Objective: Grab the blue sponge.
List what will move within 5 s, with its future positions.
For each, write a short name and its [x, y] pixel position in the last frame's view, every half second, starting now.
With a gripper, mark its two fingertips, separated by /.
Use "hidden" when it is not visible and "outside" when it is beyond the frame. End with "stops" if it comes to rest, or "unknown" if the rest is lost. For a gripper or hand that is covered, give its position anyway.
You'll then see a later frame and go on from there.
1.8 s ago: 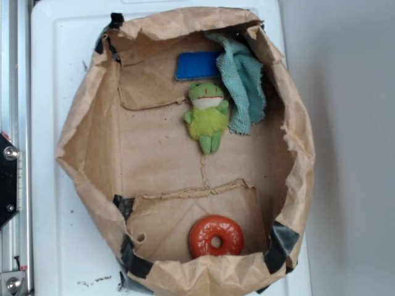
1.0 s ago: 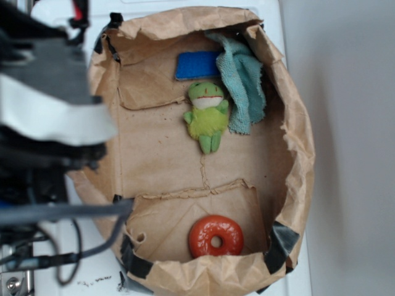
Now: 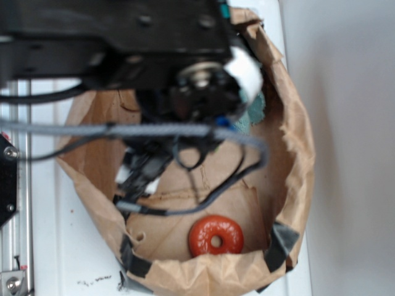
black robot gripper: [164, 126]/[181, 88] [197, 99]/[214, 62] [198, 92]/[214, 55] [200, 84]/[214, 48] [201, 84]/[214, 48] [201, 86]/[214, 49] [197, 86]/[210, 49] [196, 84]/[208, 48] [184, 83]/[196, 47] [188, 80]/[200, 44] [197, 78]/[210, 42]

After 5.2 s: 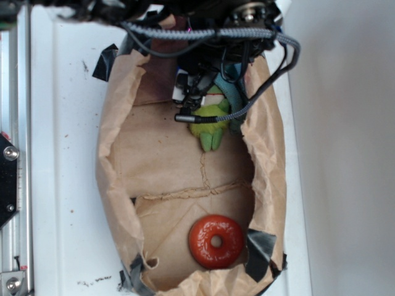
teal cloth: [235, 81] [235, 82] [236, 83] [233, 85] [233, 85] [233, 85] [243, 83] [242, 83] [239, 83] [237, 82] [235, 83]
black robot gripper: [197, 78]/[210, 42] [199, 80]/[210, 44] [201, 82]/[211, 47] [191, 83]/[200, 47] [186, 84]/[196, 48] [187, 84]/[197, 48] [199, 83]/[209, 47] [196, 79]/[205, 53] [180, 77]/[189, 54] [154, 77]/[168, 42] [151, 80]/[164, 44]

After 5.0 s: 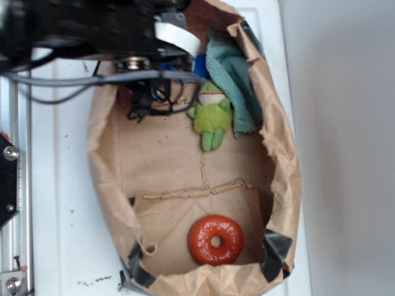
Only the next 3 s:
blue sponge: [194, 67] hidden hidden hidden hidden hidden [176, 83]
green plush frog: [212, 114] [211, 114] [212, 115] [214, 116] [220, 117] [217, 118] [199, 128]
teal cloth: [235, 83] [231, 83] [233, 84] [236, 85] [246, 85] [242, 88] [218, 102]
black robot gripper: [151, 80]/[164, 44] [172, 86]/[184, 49] [181, 86]/[192, 49] [191, 85]/[201, 50] [201, 83]/[210, 51] [195, 83]/[202, 57] [162, 94]/[172, 68]

